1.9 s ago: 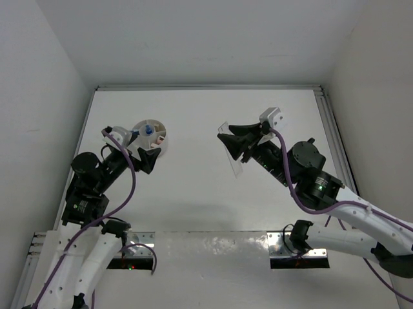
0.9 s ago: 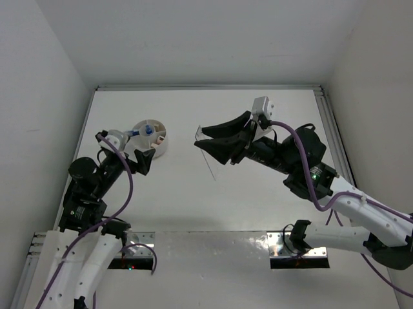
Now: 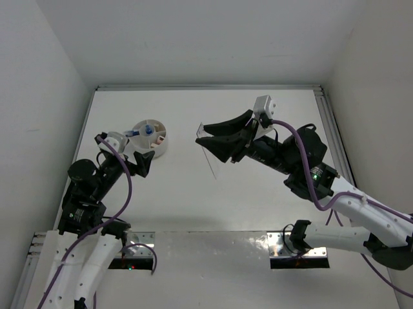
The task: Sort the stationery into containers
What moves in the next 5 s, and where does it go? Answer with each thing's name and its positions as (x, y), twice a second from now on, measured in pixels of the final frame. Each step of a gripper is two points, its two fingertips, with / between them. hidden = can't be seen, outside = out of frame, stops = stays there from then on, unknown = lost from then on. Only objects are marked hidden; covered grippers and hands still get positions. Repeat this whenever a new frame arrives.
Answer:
clear plastic ruler: (208, 151) (209, 150) (210, 149) (212, 148) (222, 144) (232, 140) (174, 118) (160, 121) (152, 126) (155, 130) (156, 133)
robot's left gripper: (131, 139)/(155, 150) (131, 139)/(155, 150) (130, 139)/(154, 151) (131, 140)/(155, 152) (130, 140)/(154, 153) (135, 139)/(158, 154) (75, 140)/(109, 136) (122, 145)/(142, 154) (148, 128)/(168, 145) (160, 120)/(169, 131) (163, 125)/(164, 127)
robot's right gripper: (198, 136)/(202, 127) (198, 135)/(203, 126) (200, 134)/(205, 125) (202, 132)/(207, 124) (206, 123)/(213, 118) (223, 119)/(231, 116) (166, 97)/(174, 94) (139, 100)/(146, 97) (146, 109)/(152, 105) (150, 114)/(157, 110) (151, 118)/(157, 114)

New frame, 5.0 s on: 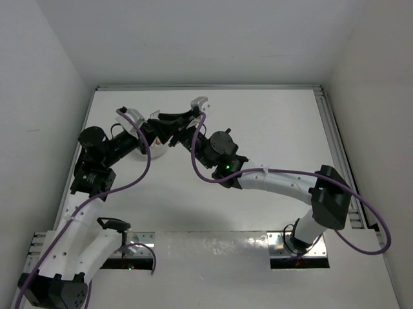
clear plastic ruler: (156, 133) (150, 133) (149, 134) (148, 130) (144, 129) (142, 130) (139, 131) (138, 132) stops
robot's left gripper: (163, 125)/(164, 127) (153, 124)/(154, 125) (154, 129)/(155, 130) (157, 124)/(157, 125) (153, 128)/(154, 129) (155, 131)/(155, 133) (153, 130)/(153, 132) (143, 119)/(155, 137) (144, 117)/(155, 138) (144, 119)/(154, 142) (97, 87)/(126, 100)
robot's right gripper: (151, 118)/(157, 114) (176, 121)/(195, 111) (206, 118)/(227, 109) (210, 105)/(229, 97) (210, 93)/(228, 86) (208, 89)/(225, 83) (211, 90)/(228, 84) (210, 86)/(227, 80) (212, 89)/(229, 82) (219, 93)/(237, 86) (245, 109)/(269, 106)

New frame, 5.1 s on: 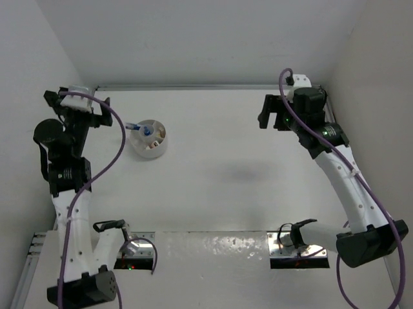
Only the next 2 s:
robot's left gripper: (74, 90)/(109, 97) (48, 141)/(84, 142) (41, 159)/(78, 155) (39, 176)/(76, 171) (45, 191)/(81, 187)
robot's right gripper: (260, 117)/(285, 117) (281, 146)/(307, 153) (290, 145)/(316, 154) stops

